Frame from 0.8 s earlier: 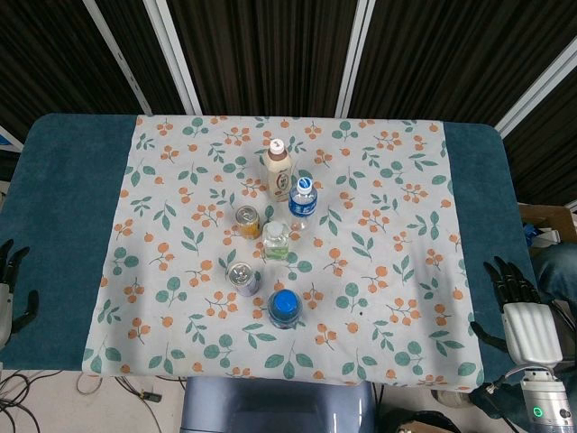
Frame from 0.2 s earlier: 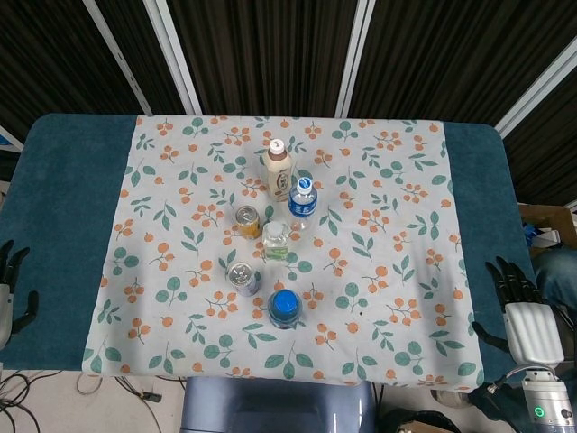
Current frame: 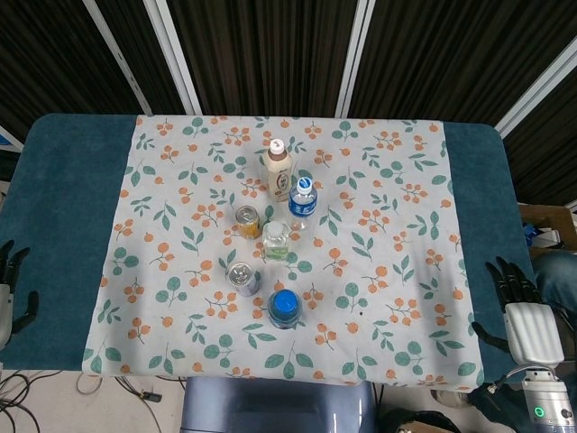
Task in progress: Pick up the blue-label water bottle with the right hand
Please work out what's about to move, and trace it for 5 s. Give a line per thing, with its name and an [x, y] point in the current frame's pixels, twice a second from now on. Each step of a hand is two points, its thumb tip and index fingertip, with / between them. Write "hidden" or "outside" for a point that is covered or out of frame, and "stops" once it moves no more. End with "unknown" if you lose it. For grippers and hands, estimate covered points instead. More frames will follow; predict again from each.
blue-label water bottle: [302, 204] [302, 204] [302, 204] [302, 204] [302, 204] [302, 204] [302, 204] [303, 203] [307, 202] [329, 193] [392, 173]
right robot hand: [472, 323]/[486, 262] [473, 325]/[489, 262] [429, 290]/[441, 230] [385, 258]/[396, 200] [349, 236]/[361, 181] [324, 229]/[334, 176] [306, 227]/[316, 175] [296, 222]/[305, 178] [298, 216]/[307, 182] [320, 207]/[330, 176] [380, 188]/[396, 157]

